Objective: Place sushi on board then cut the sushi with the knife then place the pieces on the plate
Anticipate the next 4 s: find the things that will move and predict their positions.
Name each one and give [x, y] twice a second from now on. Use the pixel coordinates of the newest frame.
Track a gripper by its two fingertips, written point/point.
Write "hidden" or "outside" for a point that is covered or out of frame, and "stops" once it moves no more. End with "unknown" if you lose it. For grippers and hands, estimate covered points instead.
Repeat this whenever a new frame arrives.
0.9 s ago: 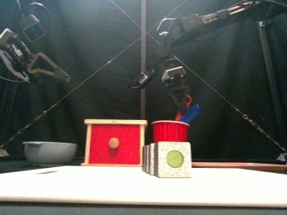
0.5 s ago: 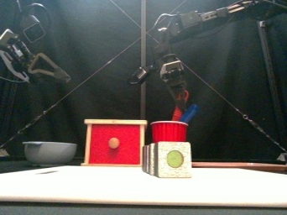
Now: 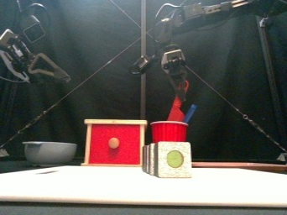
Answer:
red plastic knife: [176, 113] [179, 88] [184, 66] [188, 58] [186, 70] [180, 85] [166, 101] [159, 103] [159, 103]
robot's left gripper: [68, 77]/[68, 77] [68, 76]/[68, 76] [76, 57]/[76, 57] [78, 32]/[71, 21] [102, 43]/[91, 25] [113, 77]/[105, 63] [111, 97]/[108, 86] [123, 105]/[119, 94] [126, 113]/[125, 104]
robot's right gripper: [179, 97]/[179, 98] [184, 74]/[184, 75] [198, 44]/[198, 45] [211, 38]/[210, 41] [220, 45]/[218, 50] [212, 70]/[210, 73] [194, 83]/[192, 86] [191, 86]/[189, 89] [191, 86]/[190, 89]

